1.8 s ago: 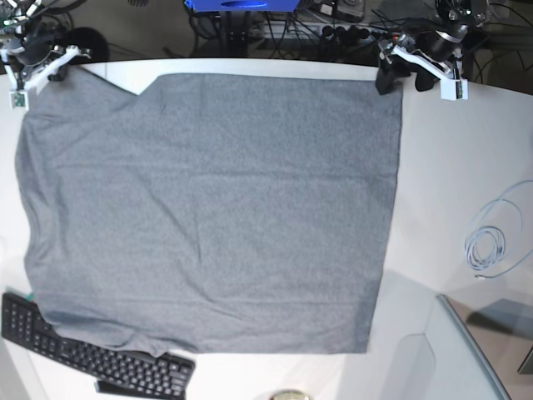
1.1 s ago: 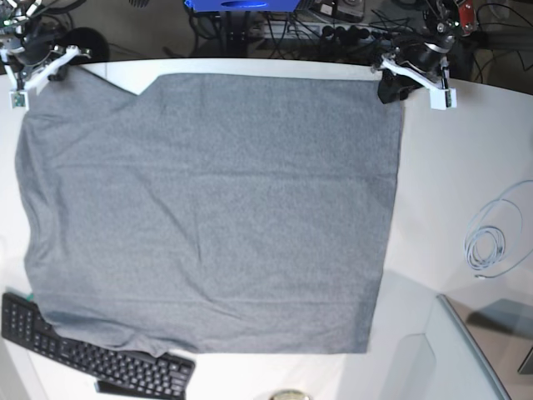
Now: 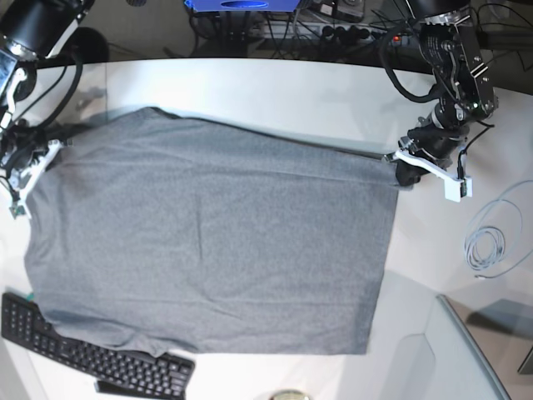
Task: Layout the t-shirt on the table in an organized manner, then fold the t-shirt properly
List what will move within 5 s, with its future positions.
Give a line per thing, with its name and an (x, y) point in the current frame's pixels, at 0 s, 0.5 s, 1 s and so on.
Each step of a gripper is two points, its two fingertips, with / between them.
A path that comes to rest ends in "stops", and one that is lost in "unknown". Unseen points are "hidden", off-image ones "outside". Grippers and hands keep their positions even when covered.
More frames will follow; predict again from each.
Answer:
grey t-shirt: (207, 237) (205, 246) (205, 253) stops
robot's left gripper: (402, 182)/(401, 182) (384, 210)/(383, 210) (388, 226)/(387, 227) (389, 223)/(388, 224) (389, 234)/(388, 235) (385, 234)/(384, 235) (401, 230)/(377, 242) (462, 157)/(445, 166) (466, 118)/(466, 118) stops
robot's right gripper: (46, 171)/(45, 171) (58, 209)/(57, 209) (55, 228)/(54, 228) (73, 236)/(72, 236) (76, 244)/(74, 244) (77, 246)/(75, 246) (75, 264)/(53, 263) (119, 199)/(95, 200) (161, 190)/(135, 199) (144, 192)/(132, 196) (140, 201)/(139, 202)

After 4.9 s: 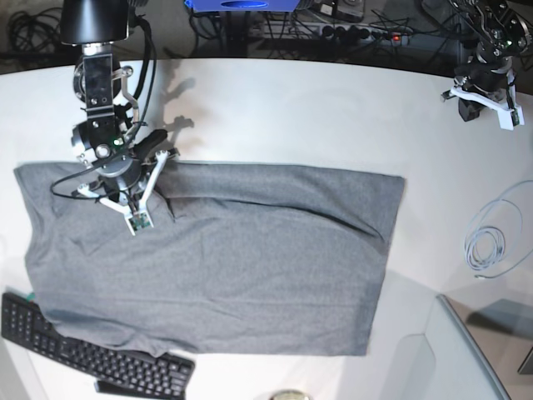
grey t-shirt: (206, 256) (206, 256) (206, 256) (206, 256) (206, 256) (206, 256) (206, 256) (206, 256) (206, 256) (208, 255) (219, 227)
robot's left gripper: (465, 118)/(465, 118) (466, 119)/(465, 119) (466, 118)/(465, 118) (465, 118)/(465, 118) (465, 117)/(465, 117) (460, 117)/(460, 117) (433, 163)/(397, 179) (400, 193)/(377, 208) (387, 190)/(386, 191) (388, 188)/(387, 189) (421, 201)/(420, 202)
robot's right gripper: (139, 201)/(138, 202) (154, 187)/(133, 194) (144, 189)/(142, 190) (132, 227)/(131, 228) (158, 248)/(151, 253) (94, 278)/(73, 283) (63, 183)/(39, 174) (49, 148)/(33, 136) (43, 175)/(33, 159) (38, 178)/(37, 176) (20, 202)/(20, 201)

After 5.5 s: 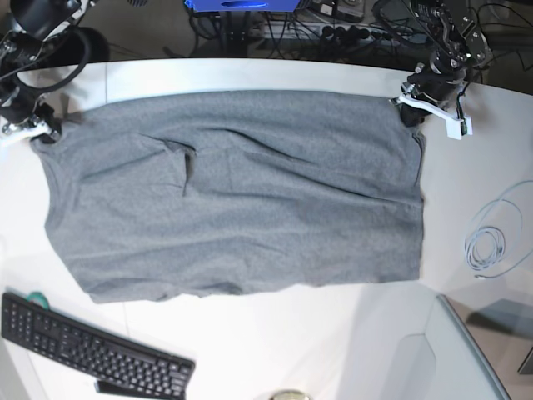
grey t-shirt: (233, 193) (233, 204) (223, 269) (212, 333) (212, 286) (212, 240) (217, 200) (225, 171) stops
robot's left gripper: (409, 124)/(408, 124) (427, 154)/(426, 154) (439, 305)/(437, 305) outside (424, 398)/(422, 398) (416, 203)/(414, 204) (413, 137)/(411, 138) (429, 101)/(428, 101) (428, 104)/(427, 104) (469, 96)/(435, 110) (493, 155)/(472, 166)
robot's right gripper: (49, 143)/(49, 142) (42, 149)/(41, 148) (21, 288)/(21, 288) (5, 398)/(4, 398) outside (28, 177)/(28, 177) (31, 115)/(30, 114) (34, 96)/(33, 96) (41, 88)/(40, 88) (39, 120)/(14, 108) (9, 213)/outside

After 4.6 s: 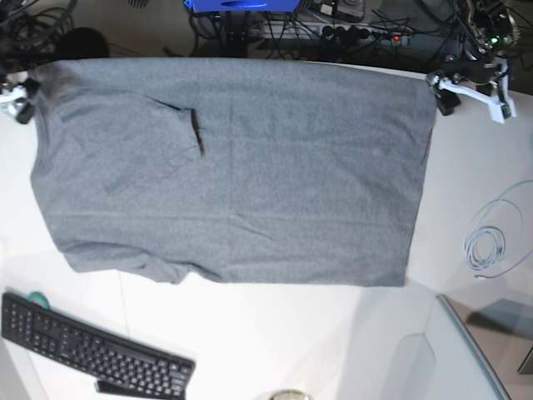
grey t-shirt: (228, 171) (228, 171) (228, 171) (228, 171) (229, 171) (234, 170) (238, 170) stops
robot's left gripper: (480, 96)/(447, 111) (478, 166)/(474, 168) (467, 155)/(467, 155) (469, 156)/(469, 156) (471, 159)/(471, 159) (472, 167)/(472, 167) (469, 168)/(469, 168) (464, 177)/(464, 177) (466, 177)/(466, 177) (468, 170)/(468, 170) (469, 171)/(468, 171)
robot's right gripper: (19, 124)/outside (13, 239)/outside (59, 249)/(32, 240) (60, 235)/(41, 228) (64, 232)/(63, 231) (74, 218)/(73, 218) (116, 158)/(113, 158) (76, 240)/(54, 229) (93, 240)/(72, 227) (98, 246)/(83, 239) (88, 227)/(67, 211)

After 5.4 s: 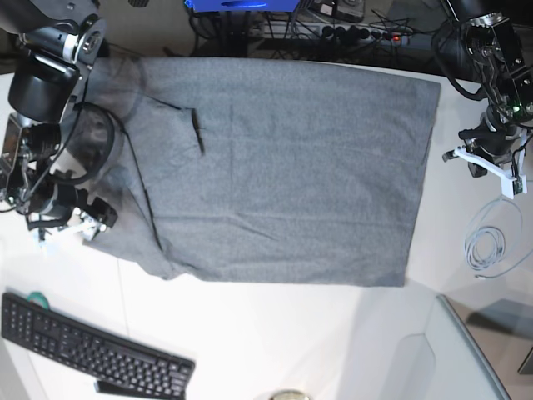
robot's left gripper: (473, 172)/(473, 172) (475, 171)/(475, 171) (476, 172)/(476, 172) (458, 196)/(458, 196) (446, 212)/(418, 222) (420, 218)/(408, 222) (417, 228)/(416, 228) (401, 198)/(400, 198) (417, 183)/(385, 183) (452, 213)/(424, 227) (411, 219)/(383, 230)
robot's right gripper: (106, 228)/(86, 211) (101, 227)/(94, 221) (100, 223)/(98, 221) (88, 249)/(88, 248) (92, 249)/(91, 249) stops

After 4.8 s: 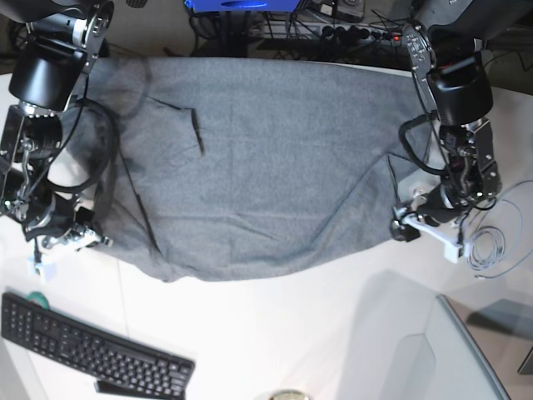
grey t-shirt: (236, 164) (236, 164) (236, 167) (235, 171) (230, 177) (230, 176) (230, 175) (231, 174) (229, 172) stops
robot's left gripper: (424, 224)/(396, 234) (414, 225)/(387, 238) (391, 236)/(390, 236) (377, 298)/(376, 299) (378, 298)/(377, 298) (380, 266)/(379, 266) (380, 267)/(379, 267) (386, 265)/(385, 266) (396, 265)/(394, 265) (395, 268)/(394, 268) (401, 268)/(400, 268)
robot's right gripper: (92, 245)/(92, 245) (92, 246)/(92, 246) (90, 254)/(90, 254) (80, 282)/(79, 282) (80, 299)/(80, 299) (103, 280)/(88, 283) (103, 238)/(78, 239) (105, 251)/(79, 254) (69, 250)/(44, 253) (37, 265)/(12, 267) (58, 275)/(33, 273)

